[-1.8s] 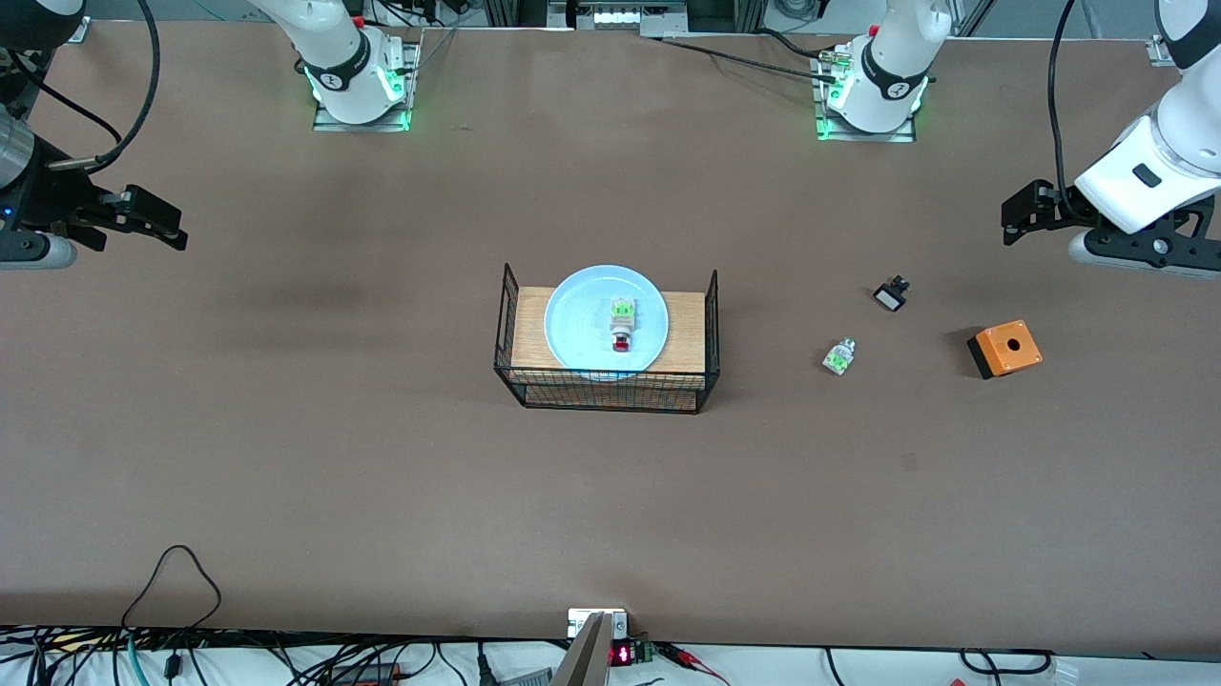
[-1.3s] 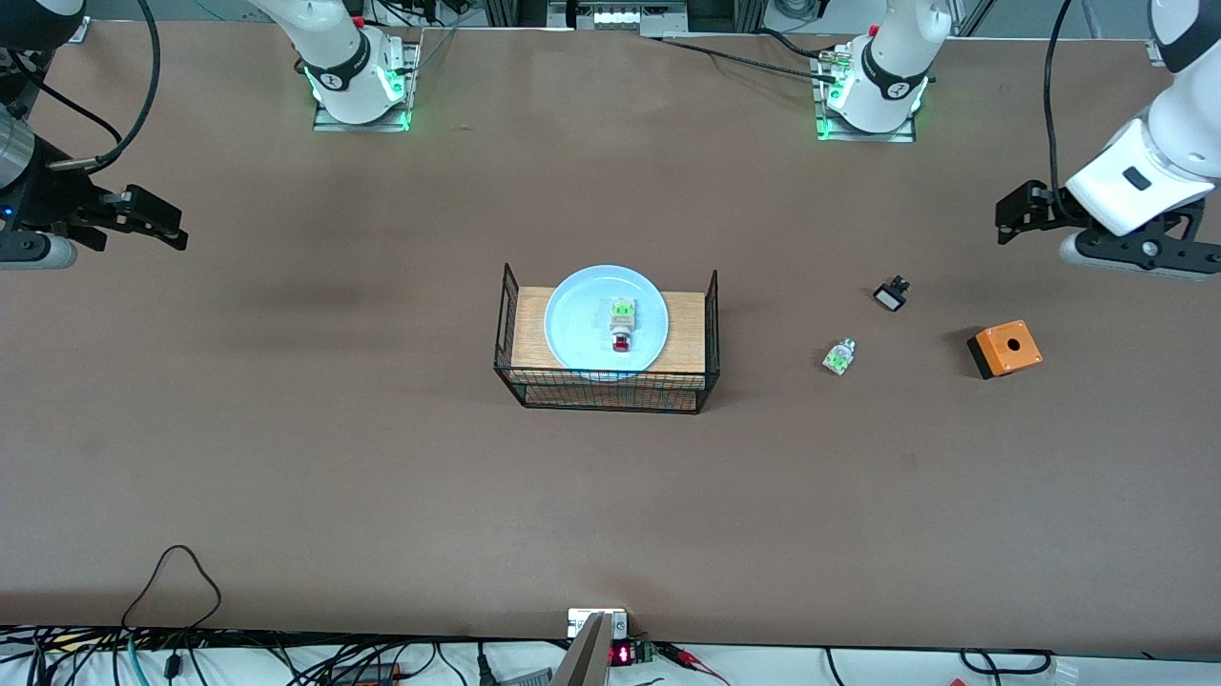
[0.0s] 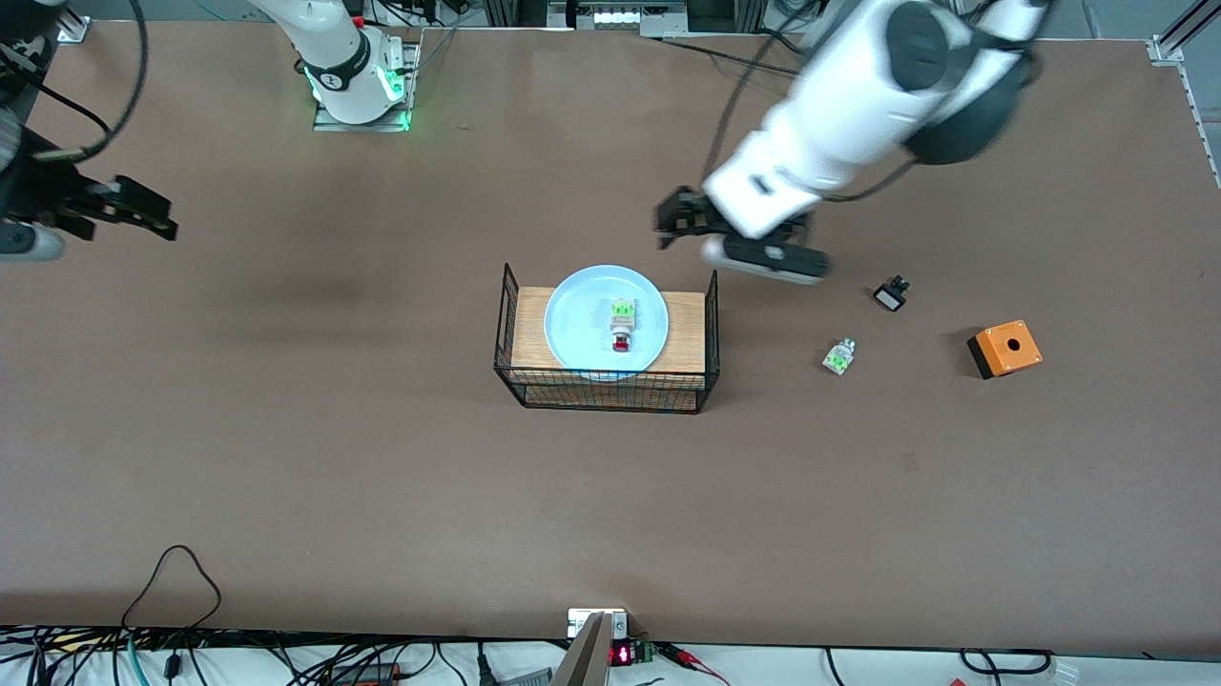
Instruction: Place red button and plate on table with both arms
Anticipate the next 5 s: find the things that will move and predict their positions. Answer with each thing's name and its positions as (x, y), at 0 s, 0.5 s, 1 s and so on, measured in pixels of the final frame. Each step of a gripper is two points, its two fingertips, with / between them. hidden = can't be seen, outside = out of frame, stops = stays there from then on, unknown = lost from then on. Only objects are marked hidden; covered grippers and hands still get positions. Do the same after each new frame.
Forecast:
red push button with green and white body: (622, 324) (622, 324) (622, 324) (638, 320) (683, 308) (728, 296) (788, 312) (870, 365) (928, 402) (917, 395) (910, 391)
robot's left gripper: (664, 243)/(727, 256) (586, 284)/(647, 288) (587, 319)/(644, 319) (596, 321)/(635, 321) (610, 319)/(635, 318) (643, 255)/(672, 252) (798, 311)/(830, 312) (914, 385)/(942, 391) (910, 392)/(933, 399) (900, 391)/(922, 398) (892, 391)/(937, 405)
robot's right gripper: (94, 233)/(170, 234) (71, 226)/(150, 228) (82, 239)/(159, 241) (82, 240)/(159, 242) (84, 241)/(161, 243) (90, 240)/(167, 242) (276, 219)/(344, 237) (430, 235)/(488, 263) (510, 246)/(553, 286) (547, 275)/(584, 315) (556, 284)/(583, 313)

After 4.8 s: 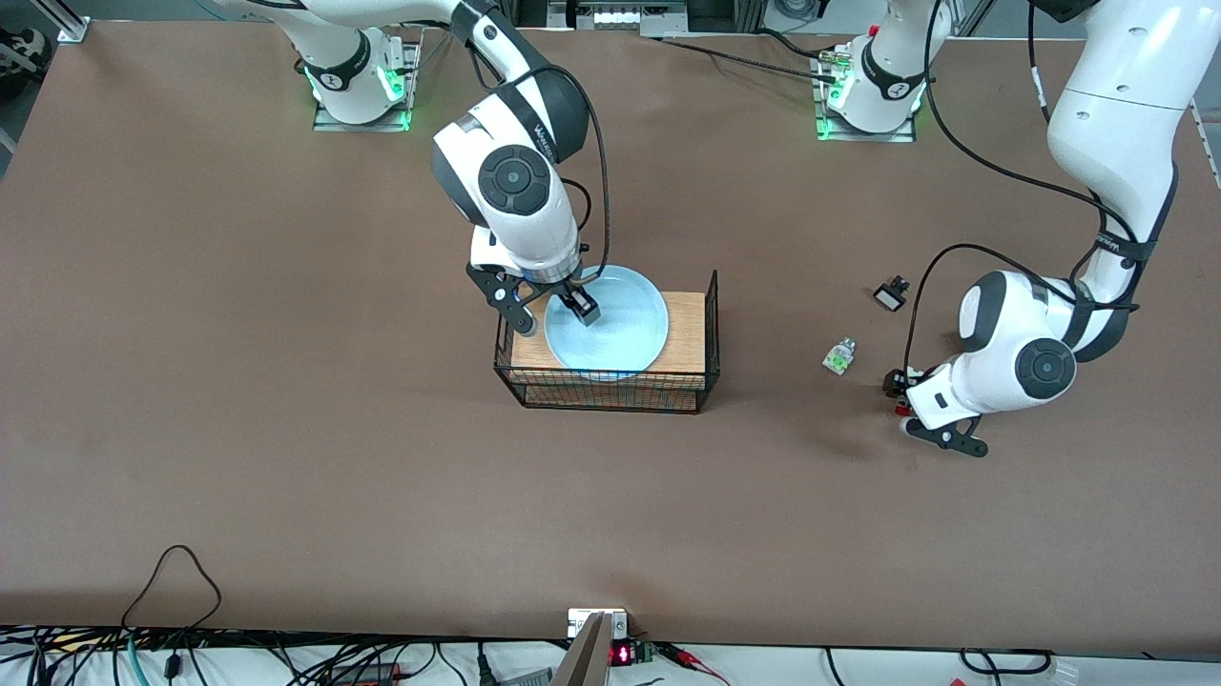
light blue plate: (607, 322) (616, 324) (622, 324) (575, 286) (444, 290) (368, 307) (336, 319) (341, 324) stops
robot's left gripper: (890, 392)/(921, 402) (913, 373)/(969, 392) (965, 317)/(1038, 336) (1021, 276)/(1104, 278) (1038, 265)/(1118, 274) (1037, 264)/(1116, 274) (1033, 263)/(1112, 274) (1032, 262)/(1111, 273) (1035, 262)/(1115, 273) (1033, 271)/(1113, 281) (1031, 276)/(1110, 286)
robot's right gripper: (551, 280)/(583, 317) (566, 294)/(576, 305) (576, 291)/(579, 294) (534, 239)/(536, 240) (385, 259)/(386, 259) (268, 295)/(270, 295) (285, 321)/(286, 321) (267, 329)/(287, 328) (208, 314)/(267, 316) (109, 269)/(184, 272) (72, 263)/(151, 267)

